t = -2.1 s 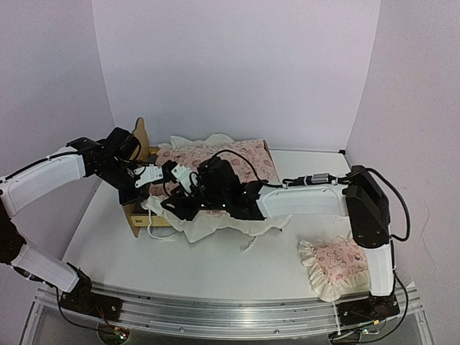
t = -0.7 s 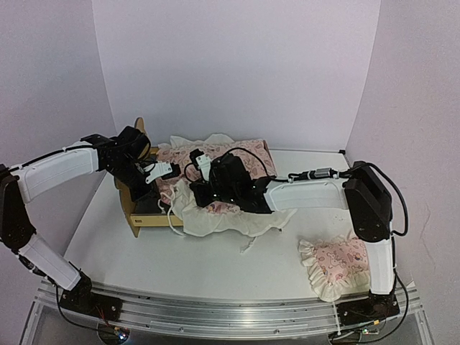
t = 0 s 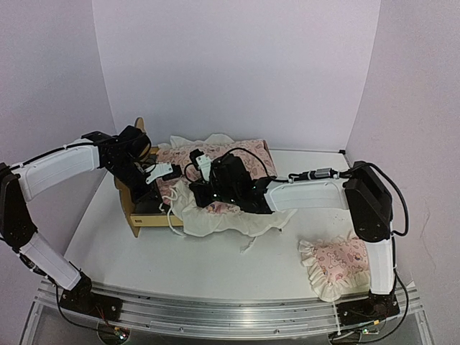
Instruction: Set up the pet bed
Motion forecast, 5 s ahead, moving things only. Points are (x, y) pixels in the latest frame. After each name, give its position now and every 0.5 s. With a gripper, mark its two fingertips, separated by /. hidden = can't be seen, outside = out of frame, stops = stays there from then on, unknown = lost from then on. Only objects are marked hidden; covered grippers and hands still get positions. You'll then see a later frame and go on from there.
robot's left gripper: (161, 202)/(161, 202) (159, 201)/(159, 201) (164, 203)/(164, 203) (164, 211)/(164, 211) (159, 205)/(162, 218) (152, 211)/(151, 225) (155, 202)/(155, 217) (158, 205)/(158, 208) (143, 206)/(144, 215) (161, 208)/(158, 226) (163, 215)/(163, 232)
robot's right gripper: (192, 186)/(192, 186) (192, 186)/(192, 186) (192, 186)/(192, 186) (192, 186)/(192, 186) (187, 190)/(188, 190) (179, 202)/(187, 197) (189, 203)/(200, 197) (219, 204)/(231, 199) (254, 194)/(266, 192) (247, 201)/(259, 196) (224, 223)/(234, 216)

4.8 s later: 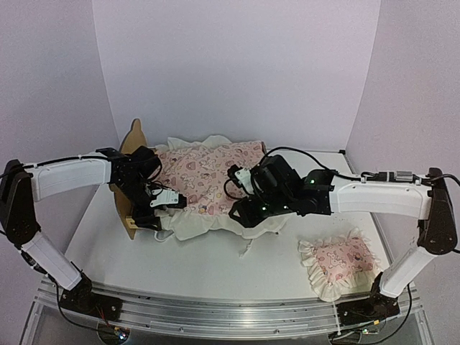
wooden pet bed frame: (194, 188) (194, 189) (198, 181) (200, 177) (200, 176) (197, 176) stops
large pink ruffled mattress with ties: (213, 187) (215, 186) (225, 176) (228, 171) (228, 170) (222, 171) (219, 172) (213, 172) stops
robot's left gripper: (161, 211)/(160, 230) (163, 223)/(163, 227) (173, 209)/(173, 211) (175, 203)/(175, 205) (175, 203)/(176, 205) (174, 208)/(175, 210) (171, 205)/(174, 215) (168, 196)/(167, 211) (167, 228)/(164, 246) (178, 229)/(175, 247) (184, 220)/(182, 237)
robot's right gripper: (230, 215)/(241, 209) (213, 232)/(222, 224) (186, 250)/(193, 237) (171, 227)/(185, 215) (177, 222)/(178, 222) (179, 232)/(179, 232) (184, 239)/(184, 239) (190, 247)/(190, 247) (187, 248)/(187, 248) (190, 246)/(190, 246) (184, 245)/(184, 245)

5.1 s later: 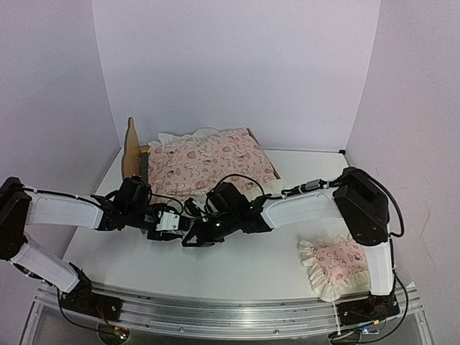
robot's left gripper: (185, 220)/(183, 236) (182, 229)/(182, 229) (163, 236)/(163, 236) (161, 244)/(161, 244) (161, 246)/(161, 246) (158, 227)/(160, 242) (158, 217)/(163, 223) (161, 211)/(165, 213) (159, 211)/(159, 211) stops
robot's right gripper: (184, 245)/(184, 245) (180, 242)/(184, 242) (184, 238)/(194, 235) (179, 253)/(189, 244) (181, 244)/(183, 241) (185, 244)/(185, 244) (179, 228)/(179, 228) (174, 221)/(174, 221) (174, 218)/(174, 218) (162, 209)/(162, 209) (158, 211)/(158, 211)

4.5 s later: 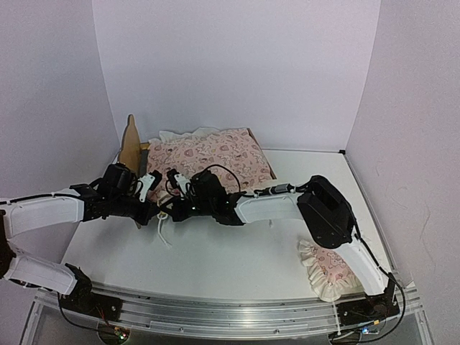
robot's left gripper: (159, 211)/(159, 211) (161, 212)/(161, 212) (159, 211)/(164, 220) (146, 210)/(148, 223) (138, 200)/(140, 209) (147, 204)/(148, 215) (152, 198)/(153, 208) (153, 202)/(153, 208) (153, 207)/(153, 207) (150, 206)/(150, 206) (145, 204)/(145, 204)
robot's right gripper: (162, 209)/(162, 209) (158, 211)/(158, 211) (155, 207)/(155, 207) (153, 207)/(153, 207) (153, 207)/(153, 207) (156, 208)/(156, 208) (155, 209)/(155, 209) (155, 207)/(155, 207) (157, 210)/(158, 210) (163, 237)/(172, 229) (170, 229)/(170, 229)

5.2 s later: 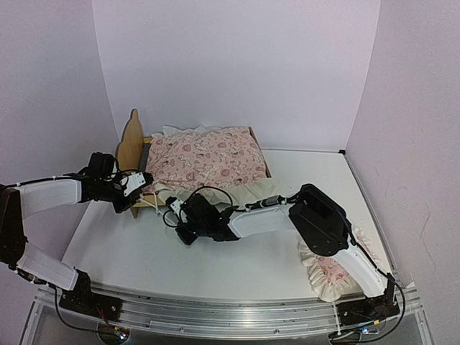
large pink ruffled mattress with ties: (209, 167) (208, 168) (206, 169) (206, 169) (206, 169) (206, 169) (205, 169) (203, 169) (200, 169) (198, 170) (195, 174)
robot's left gripper: (138, 197)/(138, 197) (116, 202)/(116, 202) (111, 208)/(111, 208) (110, 223)/(111, 239) (147, 186)/(150, 204) (153, 193)/(153, 196) (150, 186)/(152, 195) (150, 189)/(150, 189) (125, 197)/(125, 197) (123, 182)/(123, 182) (118, 202)/(116, 218)
robot's right gripper: (180, 227)/(180, 227) (193, 218)/(193, 218) (187, 221)/(187, 221) (176, 242)/(186, 233) (244, 171)/(254, 171) (261, 178)/(273, 180) (260, 184)/(271, 186) (259, 184)/(269, 186) (259, 186)/(266, 187) stops

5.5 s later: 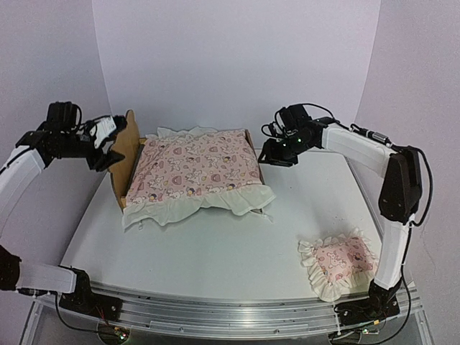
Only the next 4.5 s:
wooden pet bed frame: (184, 171) (189, 177) (193, 185) (184, 199) (181, 203) (193, 199) (202, 195) (205, 193) (200, 193) (195, 193)
large pink ruffled mattress with ties: (195, 174) (202, 182) (207, 192) (196, 207) (193, 211) (201, 213) (203, 206) (199, 196) (194, 198) (189, 199)
robot's left gripper: (115, 139)/(124, 158) (101, 130)/(121, 137) (108, 132)/(127, 140) (126, 130)/(136, 141) (130, 233)/(127, 249) (131, 232)/(128, 248) (159, 181)/(159, 196) (147, 154)/(152, 170) (107, 147)/(118, 160) (104, 185)/(110, 203)
robot's right gripper: (259, 162)/(270, 163) (257, 169)/(261, 170) (272, 204)/(276, 204) (284, 169)/(299, 170) (266, 169)/(277, 170) (271, 188)/(281, 189) (279, 207)/(289, 207) (225, 246)/(235, 244) (248, 203)/(259, 201) (269, 133)/(281, 132)

